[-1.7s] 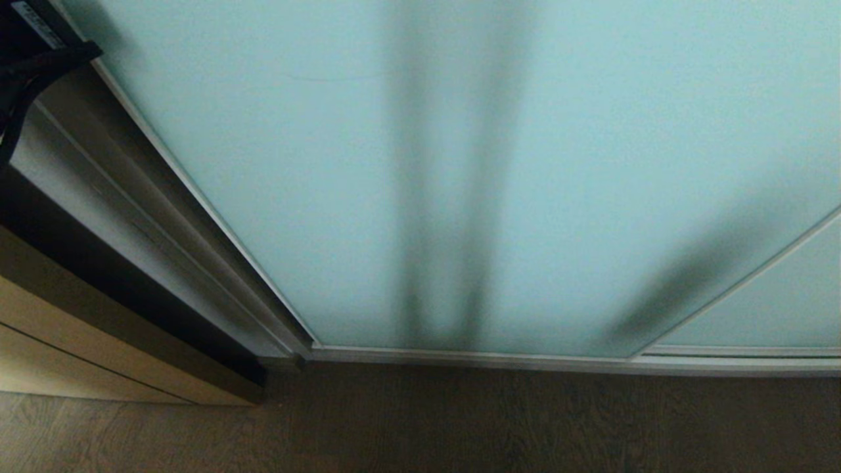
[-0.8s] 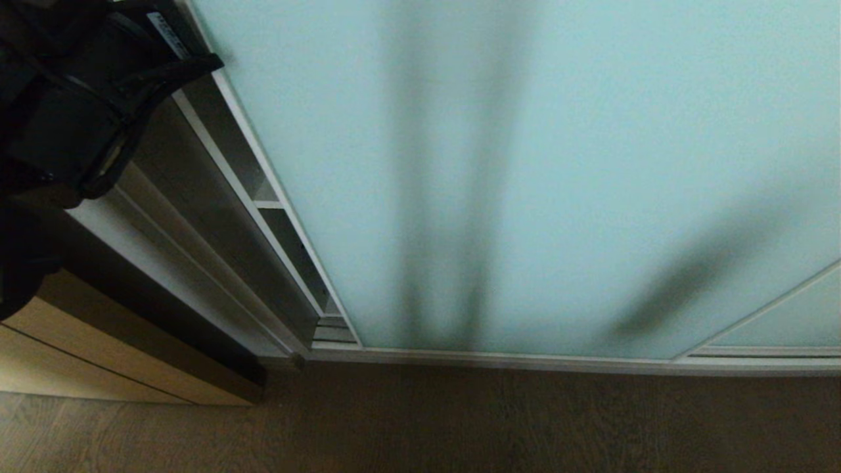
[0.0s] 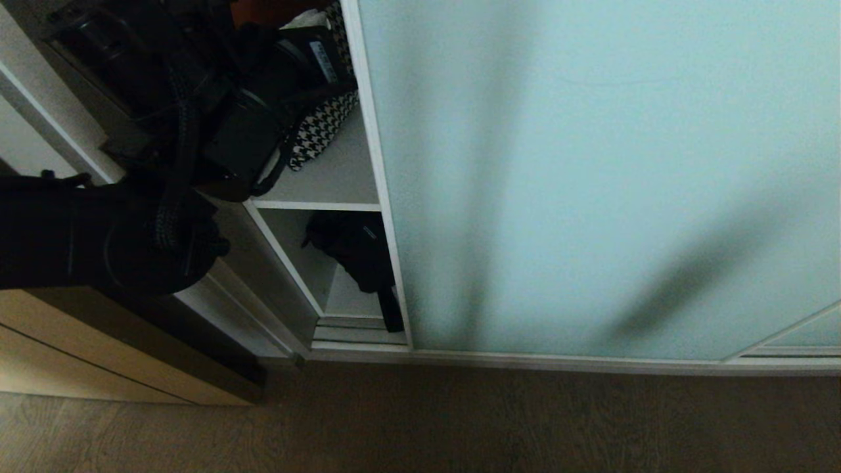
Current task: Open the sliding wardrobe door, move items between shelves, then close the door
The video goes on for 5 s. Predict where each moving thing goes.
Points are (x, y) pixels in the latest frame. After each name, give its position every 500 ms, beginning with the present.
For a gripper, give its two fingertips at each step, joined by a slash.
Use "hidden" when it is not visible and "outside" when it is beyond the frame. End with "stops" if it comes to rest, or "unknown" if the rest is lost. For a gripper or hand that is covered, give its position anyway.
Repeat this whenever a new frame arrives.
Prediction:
frosted glass sliding door: (603, 175) (646, 182) (688, 192) (723, 212) (744, 239) (753, 259) (760, 275) (766, 292) (767, 295) stops
robot's left gripper: (314, 27)/(315, 27) (411, 50)/(413, 49) (408, 25)/(410, 25) (227, 56)/(228, 56) outside outside outside outside outside stops

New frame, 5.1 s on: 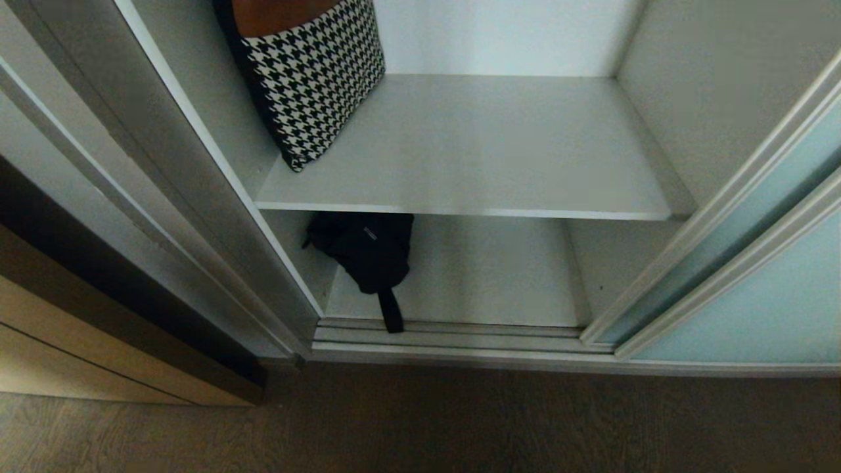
frosted glass sliding door: (769, 298) (771, 298) (774, 297) (775, 289) (775, 282) (775, 276) (776, 271) stops
black backpack: (364, 239) (359, 223) (351, 202) (340, 176) (327, 149) (311, 118) (295, 96) (289, 88) stops
robot's left gripper: outside outside outside outside outside outside outside outside outside (50, 364)/(52, 364) (199, 252)/(200, 252)

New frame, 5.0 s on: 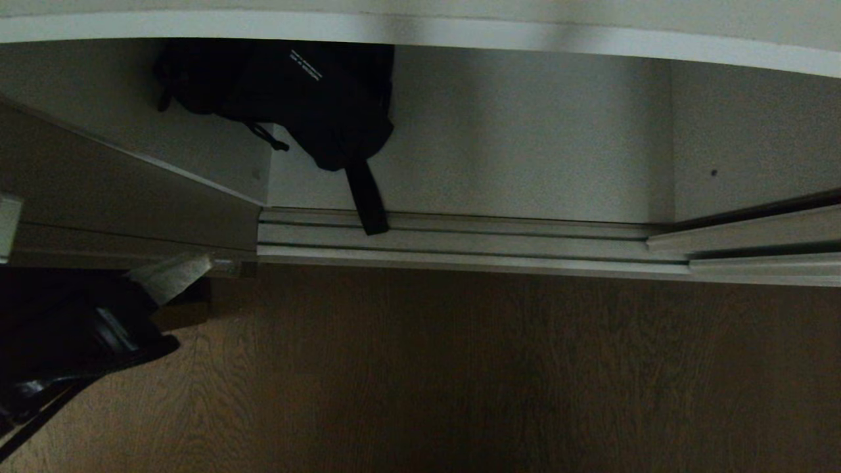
robot's left gripper: (199, 252)/(200, 252) (279, 233)/(280, 233) (290, 202)/(291, 202) (299, 176)/(300, 176) (263, 156)/(298, 148) (267, 157)/(323, 142) (277, 159)/(340, 142) (289, 165)/(352, 149) (303, 166)/(366, 151) (299, 143)/(363, 131) (285, 122)/(347, 109)

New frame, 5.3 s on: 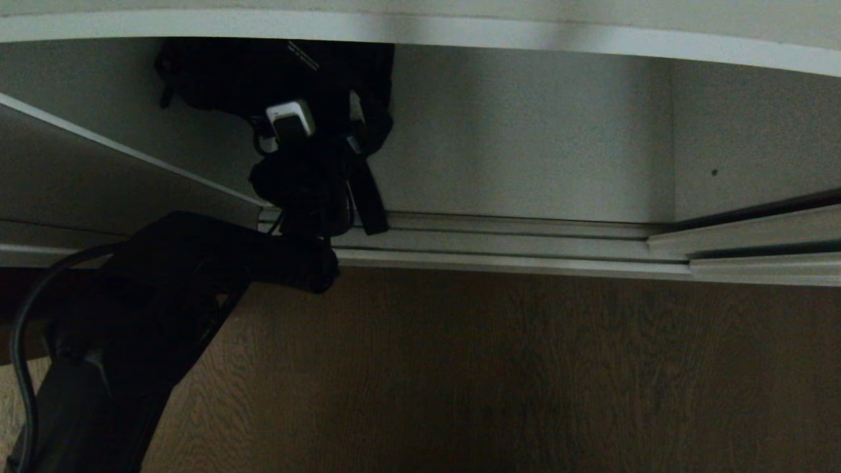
black backpack: (289, 81) (289, 75) (290, 75) (294, 71) (298, 71) (323, 80) (302, 95) (273, 114) (238, 140) (211, 174) (183, 207)
robot's left gripper: (287, 116)/(347, 102) (279, 103)/(339, 89) (293, 104)/(330, 96) (308, 99)/(310, 99) (314, 100)/(316, 100) (345, 121)/(347, 121) (339, 160)/(341, 160) (316, 178)/(319, 178) (265, 191)/(268, 191) (177, 204)/(181, 204) (75, 237)/(79, 237)

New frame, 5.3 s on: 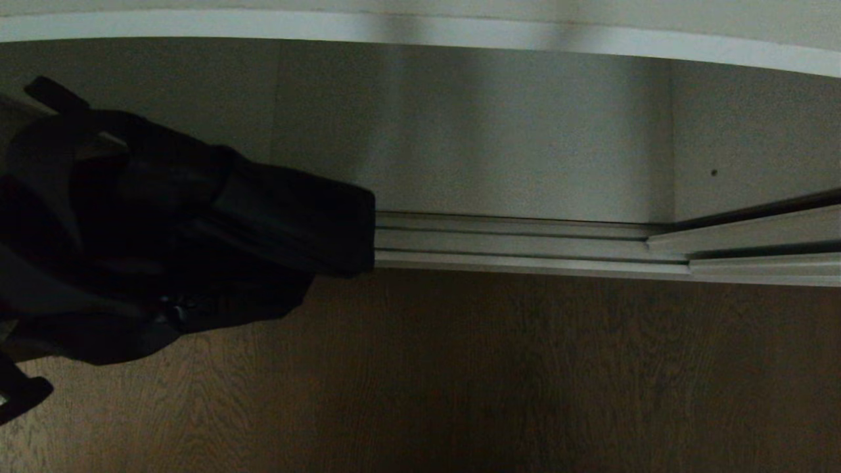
frosted glass sliding door: (777, 269) (777, 269) (777, 269) (776, 270) (775, 275) (775, 282) (775, 289) (774, 296) stops
black backpack: (164, 230) (149, 269) (139, 302) (142, 319) (145, 334) (146, 348) (148, 365) (147, 381) (141, 391) (131, 398) (128, 395)
robot's left gripper: (9, 278)/(14, 277) outside outside outside outside outside outside outside outside outside outside

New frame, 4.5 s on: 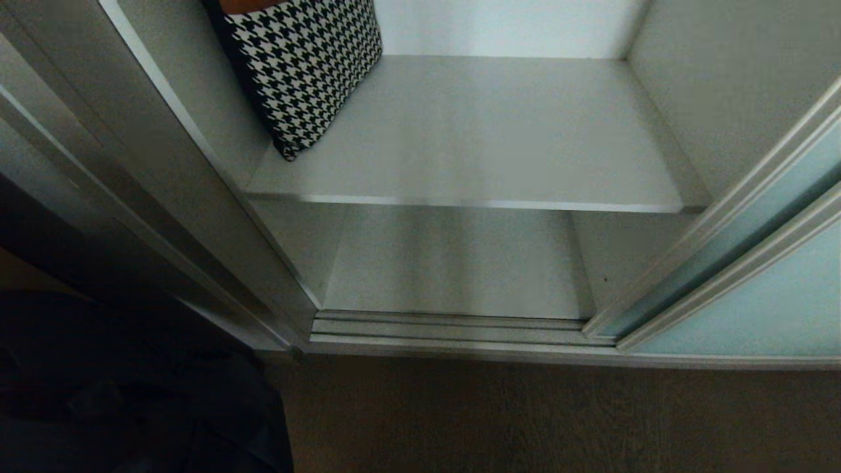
black backpack: (131, 398) (129, 396) (117, 378) (121, 346) (166, 268) (212, 191) (296, 122) (428, 68) (418, 66) (414, 69) (405, 71)
robot's left gripper: outside outside outside outside outside outside outside outside outside (321, 35)/(324, 35) (319, 47)/(321, 47)

